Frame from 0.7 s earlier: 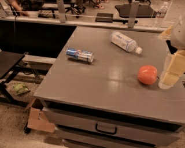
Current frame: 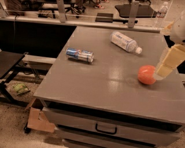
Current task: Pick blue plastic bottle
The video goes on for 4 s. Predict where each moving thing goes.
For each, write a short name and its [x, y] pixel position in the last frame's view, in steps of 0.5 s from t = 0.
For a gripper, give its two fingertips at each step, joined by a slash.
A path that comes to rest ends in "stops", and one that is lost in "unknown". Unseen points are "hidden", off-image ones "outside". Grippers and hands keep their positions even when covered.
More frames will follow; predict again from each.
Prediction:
clear plastic bottle with blue and white label: [125, 42] [125, 42] [125, 42] [125, 42] [125, 42] [125, 42] [125, 40] [125, 36] [126, 32]
robot gripper: [157, 78]/[155, 75] [150, 71]/[149, 68] [143, 63]/[143, 60] [136, 57]/[136, 54] [127, 53]/[127, 50] [123, 47]/[127, 43] [123, 43]/[128, 36] [125, 40]/[129, 31] [126, 37]/[131, 25]

